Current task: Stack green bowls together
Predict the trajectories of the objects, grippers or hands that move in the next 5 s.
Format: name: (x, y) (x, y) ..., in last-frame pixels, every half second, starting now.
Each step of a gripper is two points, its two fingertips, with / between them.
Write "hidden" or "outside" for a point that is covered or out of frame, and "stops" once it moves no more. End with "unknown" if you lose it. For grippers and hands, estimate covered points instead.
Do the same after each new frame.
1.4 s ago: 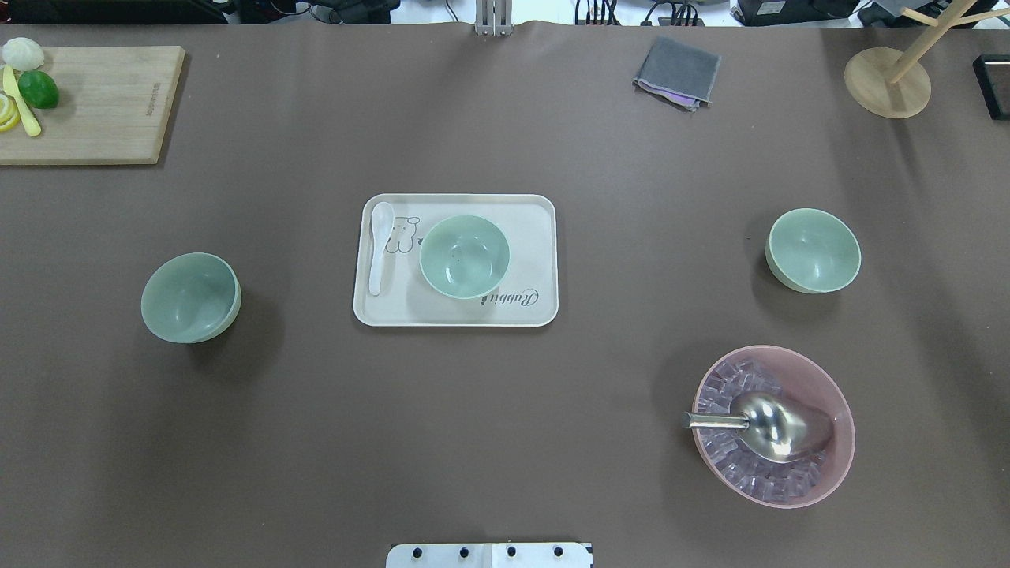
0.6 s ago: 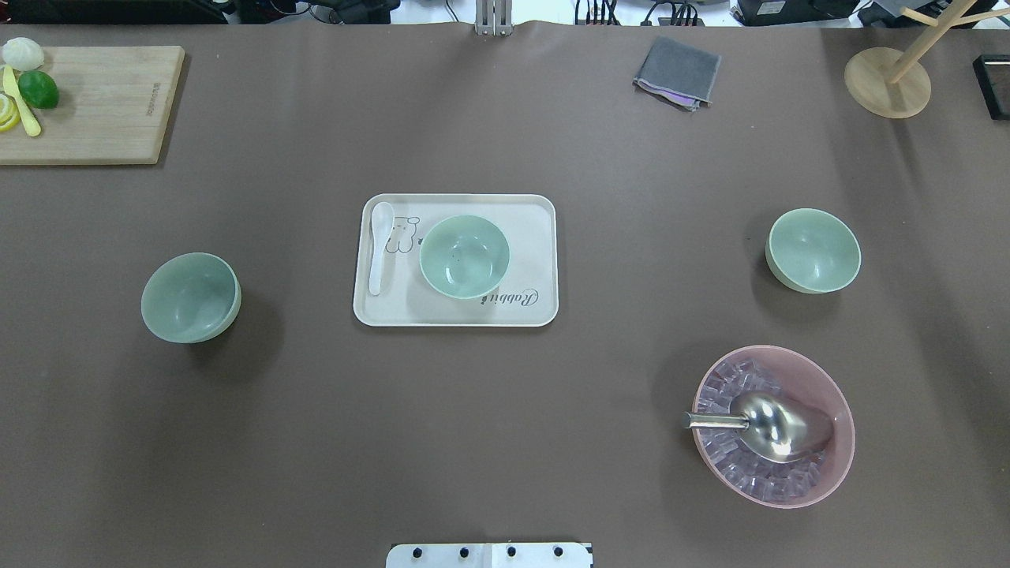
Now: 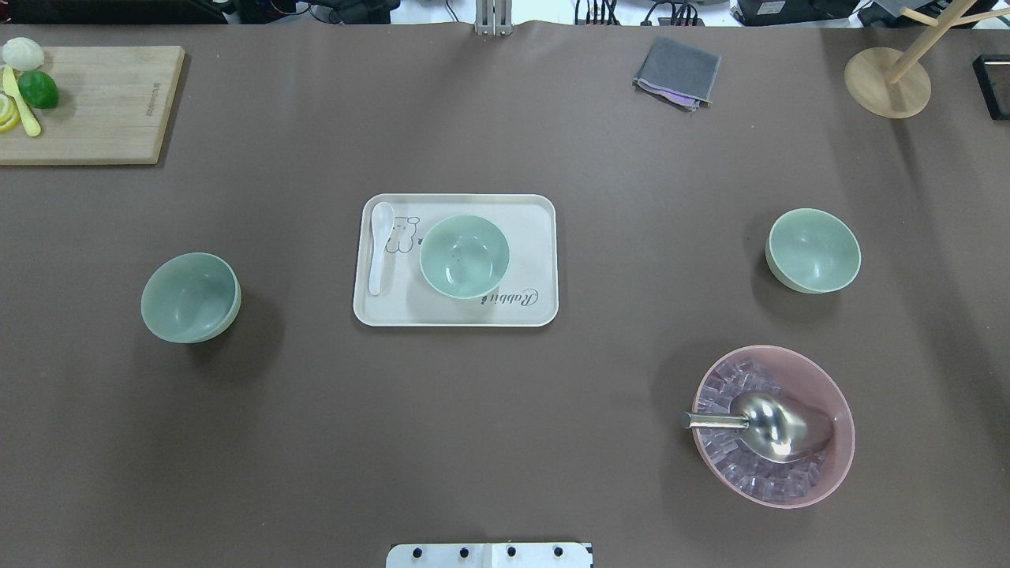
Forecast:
green bowl: (191, 297) (191, 297) (191, 297) (191, 297) (191, 297) (191, 297) (202, 294) (220, 291) (237, 287) (284, 267) (360, 231)
robot's left gripper: outside outside outside (6, 217)/(75, 213) (91, 251)/(152, 249) (121, 277)/(172, 277) (125, 284)/(166, 284) (137, 292)/(167, 292) (170, 298)/(172, 298) (254, 257)/(256, 257) (345, 215)/(347, 215)
robot's right gripper: outside outside (958, 182)/outside (908, 196)/(962, 191) (878, 210)/(931, 202) (863, 216)/(915, 206) (857, 216)/(909, 207) (856, 217)/(908, 207) (853, 218)/(905, 208) (849, 225)/(900, 215) (839, 233)/(888, 223)

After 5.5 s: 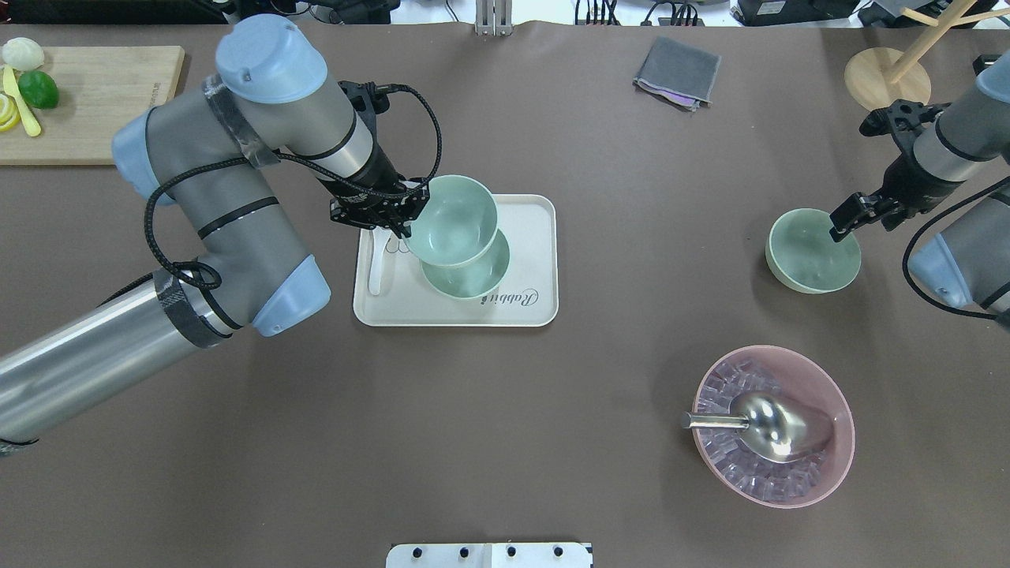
green bowl: (450, 221) (461, 240) (464, 249) stops
green bowl: (813, 251) (813, 251) (813, 251) (812, 250) (808, 242) (781, 224) (688, 182) (578, 184) (497, 197) (474, 205) (453, 214)
robot's left gripper: (401, 230)/(403, 230) (413, 250)/(415, 249) (415, 259)/(418, 258) (416, 259)/(418, 258) (417, 258)/(428, 256) (392, 229)/(441, 219) (302, 208)/(358, 193) (177, 232)/(232, 223) (107, 244)/(163, 238) (89, 245)/(146, 241) (89, 245)/(146, 240)
robot's right gripper: (835, 237)/(883, 226) (832, 238)/(880, 228) (829, 240)/(875, 230) (838, 242)/(859, 237) (844, 240)/(848, 239) (819, 215)/(821, 215) (732, 178)/(735, 178) (605, 193)/(608, 193) (530, 210)/(533, 211) (501, 219)/(504, 220) (499, 228)/(502, 229)

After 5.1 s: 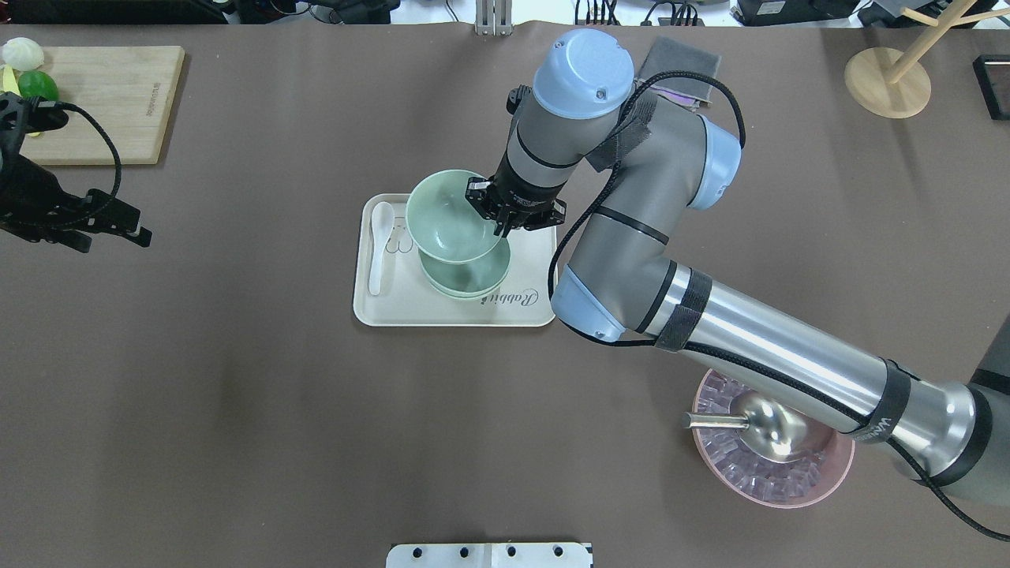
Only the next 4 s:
green bowl: (454, 216) (461, 228) (466, 243) stops
robot's left gripper: (89, 245)/(146, 240) (92, 244)/(148, 239) (94, 243)/(150, 237) (76, 232)/(134, 225) outside/(55, 214) outside outside outside outside
robot's right gripper: (500, 230)/(503, 231) (498, 234)/(515, 238) (487, 214)/(543, 230) (586, 168)/(643, 183) (818, 110)/(875, 112) outside outside outside outside

